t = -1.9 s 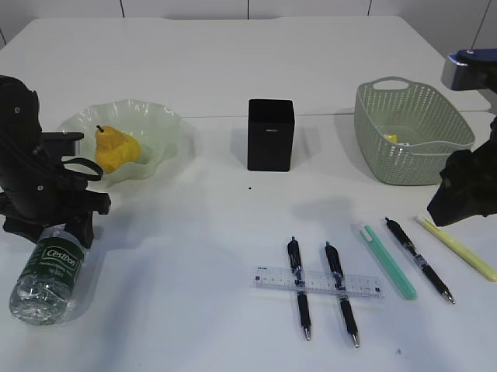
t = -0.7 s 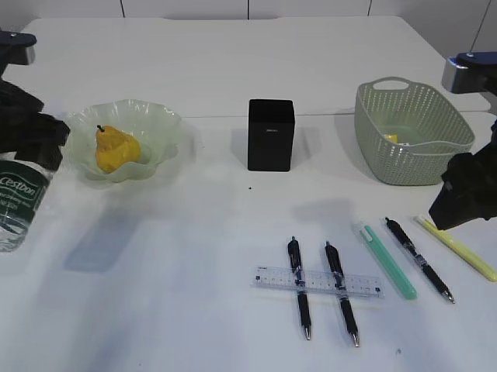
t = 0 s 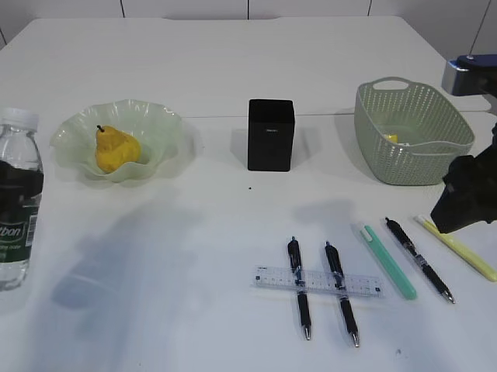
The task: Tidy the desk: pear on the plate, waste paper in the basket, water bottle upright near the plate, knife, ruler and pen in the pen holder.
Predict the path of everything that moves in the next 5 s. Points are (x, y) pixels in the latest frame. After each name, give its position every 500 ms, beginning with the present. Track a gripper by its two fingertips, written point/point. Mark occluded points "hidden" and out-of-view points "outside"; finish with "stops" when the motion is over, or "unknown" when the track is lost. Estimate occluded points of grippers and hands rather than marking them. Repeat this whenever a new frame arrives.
clear water bottle with green label: (12, 204) (19, 201) (37, 161) (67, 170) (110, 192) (130, 193) (136, 188) (133, 192) (129, 197) stops
robot's left gripper: outside/(33, 179) (2, 170)/(37, 176) (13, 134)/(47, 140) (55, 150)/(85, 156) (109, 165)/(134, 173) (131, 170)/(153, 178) (133, 172)/(157, 180) (129, 186)/(159, 197) (123, 168)/(158, 180) (109, 122)/(149, 135) (46, 80)/(90, 85)
robot's right gripper: (442, 223)/(479, 214) (445, 230)/(483, 220) (447, 233)/(484, 222) (449, 236)/(486, 226) (449, 236)/(487, 225) (449, 236)/(487, 225) (449, 236)/(487, 225) (448, 235)/(486, 224) (447, 232)/(485, 222) stops

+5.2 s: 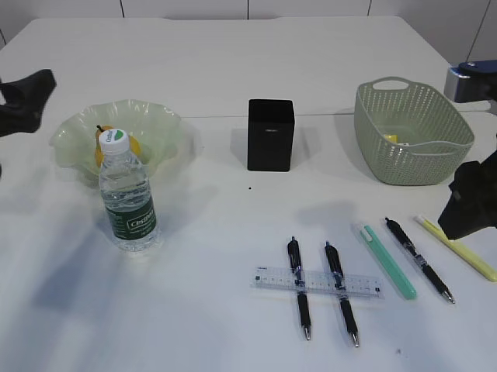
robot's left gripper: outside/(44, 77) outside outside outside outside outside outside outside outside stops
robot's right gripper: (450, 230)/(487, 219) (444, 227)/(482, 217) (443, 226)/(481, 216) (443, 226)/(481, 216) (442, 228)/(481, 219) (419, 210)/(455, 202) (381, 221)/(413, 213) (366, 237)/(395, 229) (356, 235)/(383, 228) (353, 241)/(379, 234) (351, 238)/(377, 231)

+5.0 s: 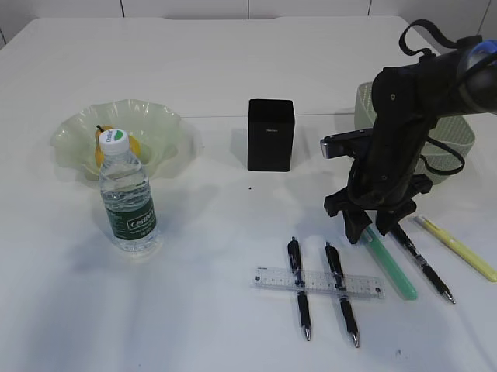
green utility knife: (388, 261) (388, 261) (388, 261) (388, 261) (385, 262) (384, 261) (383, 241) (364, 183) (332, 141) (312, 96) (302, 76)
robot's right gripper: (351, 238)/(377, 231) (352, 239)/(378, 231) (352, 238)/(377, 230) (351, 240)/(377, 233) (357, 241)/(372, 236) (360, 240)/(369, 237) (360, 221)/(369, 218) (344, 158)/(352, 157) (314, 114)/(322, 113) (301, 61)/(309, 61) (301, 24)/(309, 24)

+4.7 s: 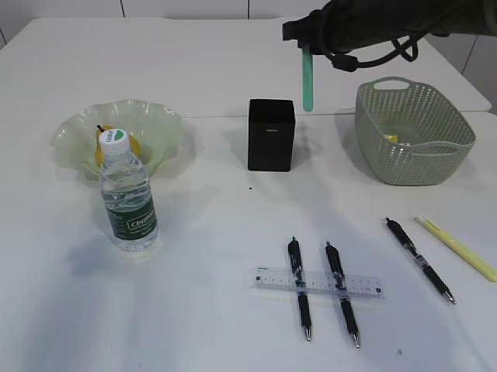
green utility knife: (308, 74) (297, 77) (286, 80) (278, 91) (270, 109) (263, 123) stops
robot's right gripper: (302, 41)/(310, 40) (287, 29)/(295, 29) (280, 41)/(288, 40) (277, 63)/(285, 63) (263, 76)/(271, 75) (260, 78)/(275, 77) (262, 70)/(278, 68) (324, 59)/(342, 57) (408, 77)/(429, 73) (436, 156)/(455, 148) (441, 184)/(458, 176)

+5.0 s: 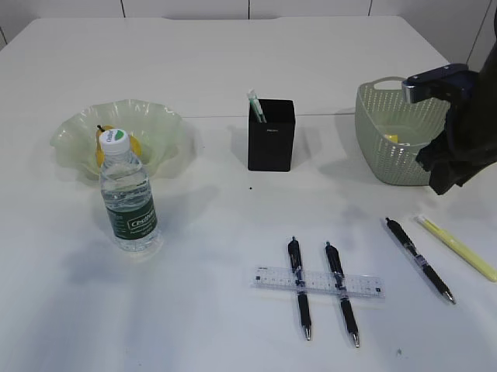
yellow utility knife: (457, 248) (457, 248) (457, 248) (457, 248) (457, 248) (457, 249) (448, 234) (429, 189) (410, 145) (350, 92) (303, 65)
robot's right gripper: (438, 187)/(455, 180) (435, 211)/(451, 204) (433, 217)/(448, 210) (430, 225)/(444, 218) (427, 230)/(441, 223) (426, 234)/(440, 227) (428, 233)/(435, 229) (428, 228)/(435, 225) (411, 147)/(419, 146) (330, 69)/(337, 67) (294, 33)/(301, 32)

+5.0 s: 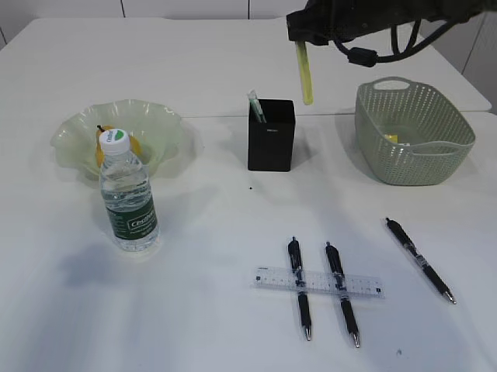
yellow utility knife: (303, 65) (289, 77) (274, 89) (268, 124) (267, 136) stops
robot's right gripper: (294, 33)/(301, 32) (274, 45)/(281, 44) (265, 66)/(272, 65) (262, 75)/(273, 74) (258, 68)/(275, 67) (254, 64)/(271, 64) (310, 69)/(330, 65) (397, 90)/(421, 79) (416, 189)/(431, 166) (376, 176)/(385, 150) (363, 196)/(364, 169)

